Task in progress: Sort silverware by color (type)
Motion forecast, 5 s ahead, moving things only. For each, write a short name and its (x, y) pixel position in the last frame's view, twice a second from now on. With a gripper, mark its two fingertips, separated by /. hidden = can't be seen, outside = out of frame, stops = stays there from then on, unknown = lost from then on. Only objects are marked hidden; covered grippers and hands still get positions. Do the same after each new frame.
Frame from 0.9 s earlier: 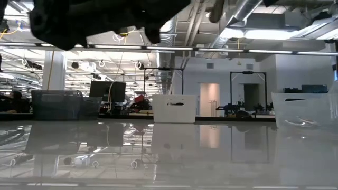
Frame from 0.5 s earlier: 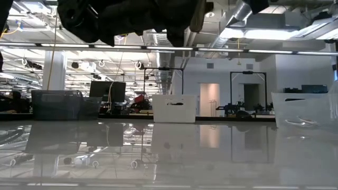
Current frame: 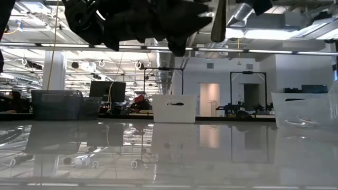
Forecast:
dark metal spoon: (220, 15) (205, 20) (196, 21) (184, 31) (170, 55) (172, 69) (175, 84) hidden hidden hidden hidden
robot's left gripper: (212, 18)/(209, 8) (209, 16)/(204, 6) (207, 14)/(206, 13) (196, 18)/(196, 18) (158, 78)/(158, 78) (172, 88)/(172, 88) (171, 96)/(171, 96) (170, 97)/(172, 95) (169, 83)/(172, 80) (150, 41)/(152, 40) (138, 44)/(140, 43)
robot's right gripper: outside outside outside (205, 13)/(194, 19) (236, 29)/(226, 39) (247, 46)/(234, 55) (248, 46)/(236, 55) (251, 48)/(239, 57) (235, 49)/(225, 55) (204, 96)/(204, 96) (195, 105)/(195, 105)

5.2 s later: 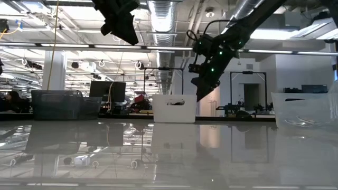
robot's left gripper: (136, 44)/(138, 43) (138, 35)/(140, 34) (142, 5)/(142, 2) (106, 31)/(105, 26) (93, 40)/(91, 35) (90, 42)/(88, 37) (89, 52)/(87, 48) (86, 66)/(83, 63) stops
robot's right gripper: (195, 101)/(195, 101) (215, 73)/(215, 73) (250, 18)/(250, 19) (272, 22)/(272, 22) (279, 36)/(278, 36) (276, 45)/(275, 46) (276, 42)/(275, 43) stops

